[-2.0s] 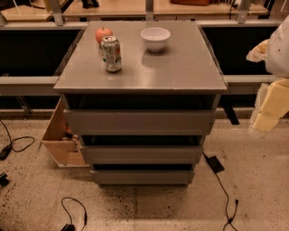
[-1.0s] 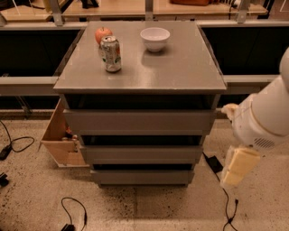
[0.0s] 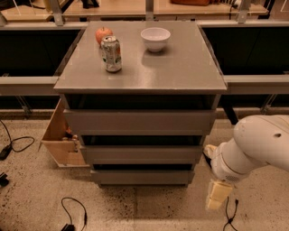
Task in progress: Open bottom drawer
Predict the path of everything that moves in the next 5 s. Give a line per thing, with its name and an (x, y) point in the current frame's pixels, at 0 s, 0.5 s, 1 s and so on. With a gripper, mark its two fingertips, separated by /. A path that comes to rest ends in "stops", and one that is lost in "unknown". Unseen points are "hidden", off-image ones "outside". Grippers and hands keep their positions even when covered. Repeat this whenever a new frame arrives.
robot gripper with yellow fingers: (211, 208)/(205, 149) (200, 210)/(196, 157) (188, 212)/(187, 166) (183, 210)/(182, 167) (182, 208)/(182, 167) (179, 208)/(180, 169) (177, 207)/(177, 169) (176, 205)/(176, 169) (174, 201)/(175, 168) (173, 195)/(174, 169) (173, 188)/(174, 174)

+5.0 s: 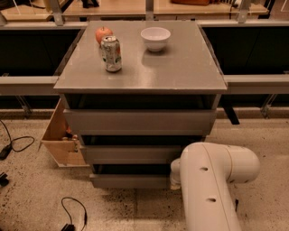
grey drawer: (142, 177) (142, 183) (142, 185) (142, 186) (142, 189) (143, 193) stops
robot gripper with yellow fingers: (173, 188)/(174, 174) (174, 192)/(174, 185) (176, 197)/(176, 190) (178, 200)/(178, 193) (181, 206)/(181, 199) (182, 213)/(182, 205) (182, 215)/(182, 207) (183, 217)/(183, 209) (183, 217)/(183, 209) (183, 222)/(183, 206) (186, 229)/(185, 198)

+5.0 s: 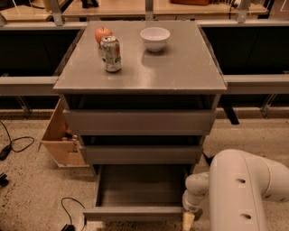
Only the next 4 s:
grey drawer: (143, 194) (143, 194) (143, 194) (143, 199) (143, 202) (143, 205) (143, 208) stops
robot gripper with yellow fingers: (186, 229)/(185, 198) (186, 229)/(184, 200) (186, 229)/(184, 208) (186, 229)/(183, 215) (187, 229)/(184, 219) (187, 229)/(184, 221) (188, 229)/(185, 223) (188, 229)/(185, 221) (189, 229)/(185, 218)

